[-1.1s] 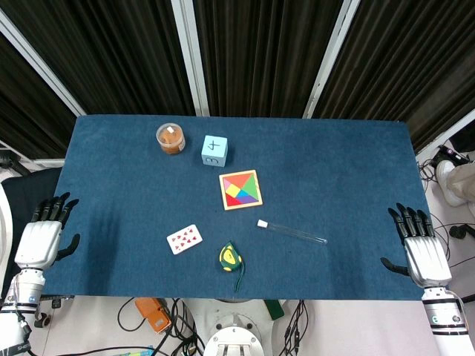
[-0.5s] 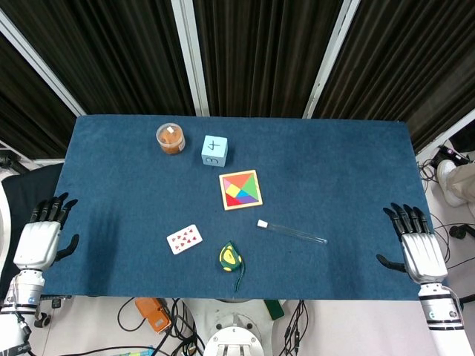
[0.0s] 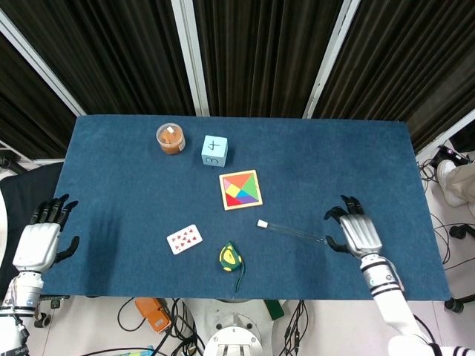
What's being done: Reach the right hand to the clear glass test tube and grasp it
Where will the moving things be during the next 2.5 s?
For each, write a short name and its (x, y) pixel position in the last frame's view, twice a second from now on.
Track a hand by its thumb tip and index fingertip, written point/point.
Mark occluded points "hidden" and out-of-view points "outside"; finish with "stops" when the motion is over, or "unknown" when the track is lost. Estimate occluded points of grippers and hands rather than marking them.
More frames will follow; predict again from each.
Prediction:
clear glass test tube with white cap: (292, 232) (292, 232) (292, 232) (290, 232) (284, 231) (284, 220)
right robot hand: (327, 237)/(324, 218) (293, 234)/(290, 222) (288, 235)/(287, 222) (280, 235)/(279, 225) (272, 234)/(272, 225) (273, 222)/(272, 213)

